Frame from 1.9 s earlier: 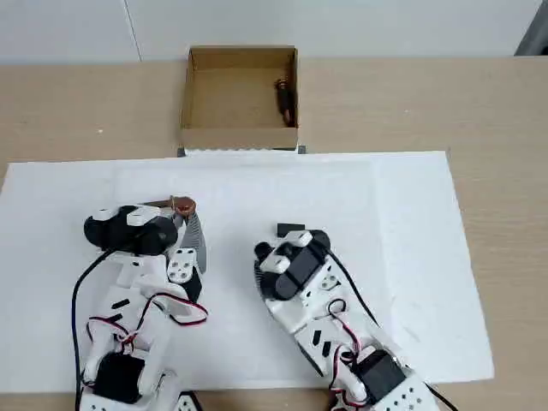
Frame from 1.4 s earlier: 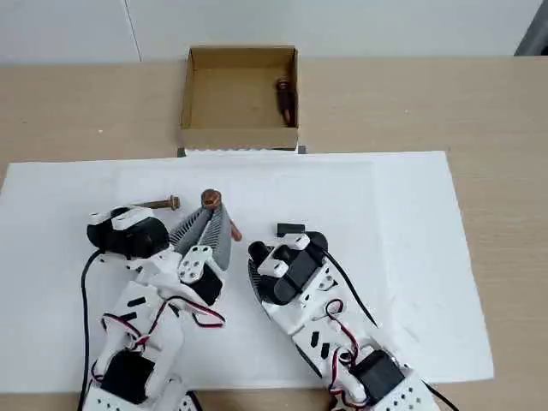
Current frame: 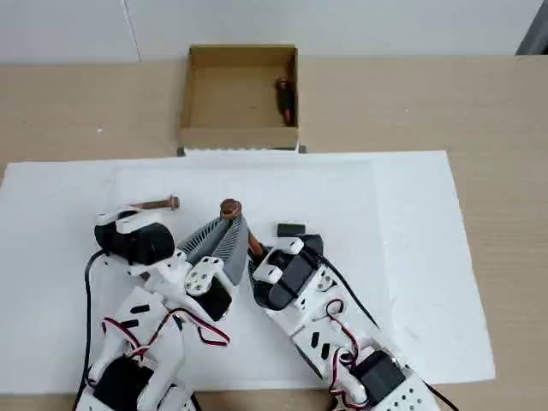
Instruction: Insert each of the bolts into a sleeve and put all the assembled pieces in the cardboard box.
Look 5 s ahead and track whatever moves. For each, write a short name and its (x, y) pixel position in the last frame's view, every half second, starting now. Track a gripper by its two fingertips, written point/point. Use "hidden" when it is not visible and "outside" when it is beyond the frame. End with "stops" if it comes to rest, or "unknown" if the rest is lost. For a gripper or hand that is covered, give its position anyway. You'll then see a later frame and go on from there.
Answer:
copper bolt: (242, 229) (240, 228) (238, 226) (237, 226) (238, 228) (241, 234) (250, 253) (254, 261) (268, 250) (313, 240) (307, 195)
black sleeve: (260, 259) (259, 259) (257, 259) (256, 259) (256, 259) (256, 260) (256, 262) (256, 264) (269, 254) (314, 244) (308, 199)
left gripper: (223, 217)/(241, 215) (221, 216)/(238, 214) (220, 215)/(236, 213) (219, 215)/(235, 213) (220, 216)/(237, 215) (223, 221)/(240, 220) (234, 240)/(253, 241) (230, 240)/(267, 247) (205, 222)/(225, 225) (167, 226)/(177, 226) (160, 230)/(169, 230)
right gripper: (251, 261)/(268, 250) (249, 262)/(266, 250) (248, 262)/(265, 250) (246, 263)/(263, 249) (245, 262)/(262, 248) (244, 261)/(260, 246) (246, 259)/(258, 241) (247, 259)/(260, 241) (257, 251)/(274, 238) (301, 239)/(321, 234) (296, 194)/(316, 190)

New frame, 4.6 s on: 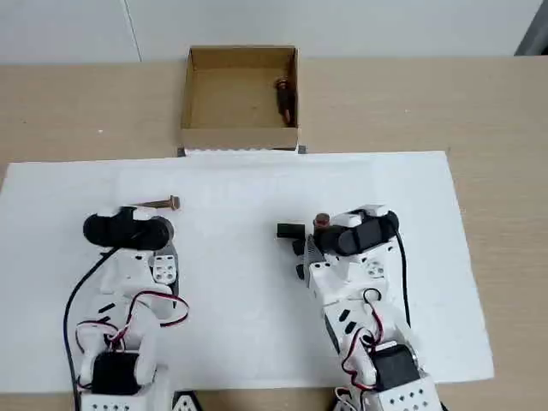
copper bolt: (324, 239) (303, 184) (283, 129) (266, 87) (265, 93) hidden hidden hidden hidden (271, 96) (271, 96)
black sleeve: (325, 242) (304, 188) (283, 133) (266, 89) hidden hidden hidden hidden hidden (272, 109) (272, 109)
right gripper: (311, 236)/(331, 233) (292, 183)/(312, 180) (273, 131)/(292, 126) (258, 91)/(276, 86) (256, 99)/(277, 93) (257, 106)/(280, 100) (266, 138)/(285, 130) (279, 185)/(294, 174) (287, 222)/(302, 209) (295, 259)/(310, 245) (302, 275)/(314, 255)

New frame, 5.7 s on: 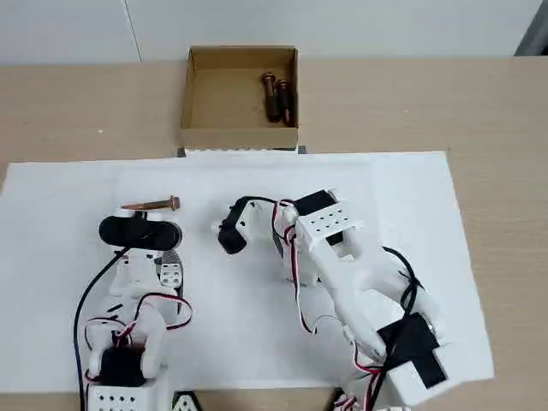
black sleeve: hidden hidden (321, 269) (338, 269) (364, 263) (365, 263) (364, 257) (362, 251) (359, 249) stops
left gripper: (164, 237)/(172, 237) (164, 237)/(172, 237) (164, 237)/(172, 237) (161, 237)/(170, 237) (150, 232)/(159, 232) (132, 207)/(141, 209) (128, 199)/(136, 205) (131, 196)/(139, 207) (137, 193)/(148, 212) (148, 192)/(155, 216) (153, 194)/(159, 216)
right gripper: (306, 277)/(315, 260) (307, 274)/(319, 260) (311, 271)/(326, 261) (328, 270)/(345, 264) (355, 259)/(373, 261) (355, 259)/(374, 261) (354, 254)/(373, 255) (352, 248)/(371, 249) (351, 245)/(369, 247) stops

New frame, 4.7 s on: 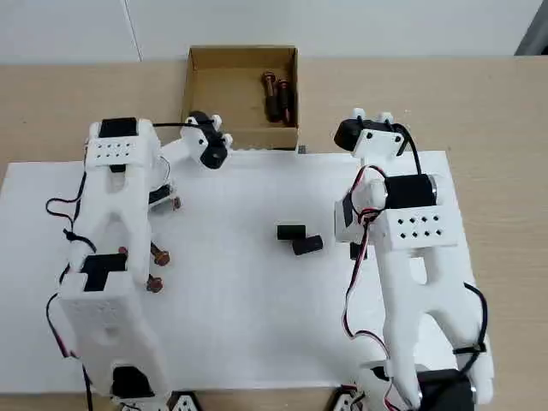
copper bolt: (152, 205) (152, 205) (152, 205) hidden hidden (184, 199) (183, 213) (209, 217) (231, 221) (234, 223) (241, 227)
black sleeve: (359, 247) (359, 247) (359, 247) (361, 246) hidden (384, 263) (371, 252) (324, 256) (284, 258) (276, 249) (272, 243)
left gripper: (152, 193)/(158, 217) (155, 196)/(159, 216) (158, 199)/(161, 215) (158, 193)/(162, 205) (159, 178)/(169, 189) (184, 189)/(200, 193) (176, 203)/(192, 199) (192, 210)/(213, 204) (206, 215)/(230, 208) (207, 217)/(230, 210) (212, 219)/(235, 212)
right gripper: (349, 243)/(368, 245) (349, 243)/(368, 245) (349, 243)/(368, 245) (352, 242)/(371, 244) (377, 250)/(396, 250) (370, 257)/(395, 256) (357, 241)/(379, 241) (309, 251)/(330, 244) (270, 256)/(289, 244) (260, 246)/(277, 232) (255, 240)/(270, 224)

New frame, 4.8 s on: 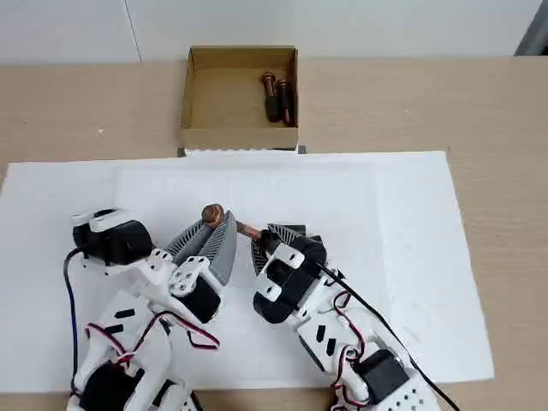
copper bolt: (236, 225) (247, 229) (247, 228) (254, 234) (263, 242) (272, 250) (273, 252) (288, 246) (315, 241) hidden hidden
black sleeve: (271, 243) (273, 243) (274, 245) (273, 247) (272, 248) (272, 249) (270, 249) (284, 243) (313, 237) hidden hidden
left gripper: (207, 218)/(230, 212) (220, 219)/(243, 214) (221, 216)/(244, 211) (227, 223)/(250, 222) (237, 232)/(258, 235) (246, 241)/(266, 249) (227, 227)/(259, 238) (185, 213)/(195, 213) (170, 231)/(179, 231) (171, 233)/(181, 234) (173, 236)/(182, 236)
right gripper: (254, 240)/(270, 224) (255, 240)/(270, 224) (254, 241)/(269, 224) (254, 242)/(268, 224) (253, 242)/(267, 224) (253, 242)/(266, 224) (251, 243)/(265, 224) (266, 236)/(283, 221) (292, 221)/(312, 213) (277, 172)/(296, 164) (263, 124)/(281, 116)

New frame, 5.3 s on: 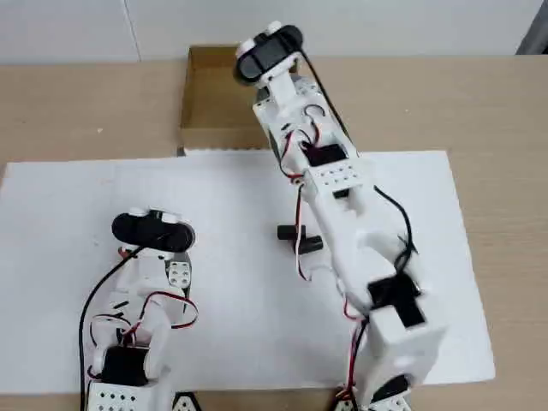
right gripper: (254, 95)/(271, 86) (252, 94)/(269, 85) (248, 95)/(269, 83) (253, 102)/(276, 90) (265, 128)/(285, 116) (283, 183)/(300, 170) (290, 226)/(303, 208) (290, 231)/(300, 213) (289, 235)/(297, 218) (289, 240)/(295, 223) (286, 223)/(294, 207)

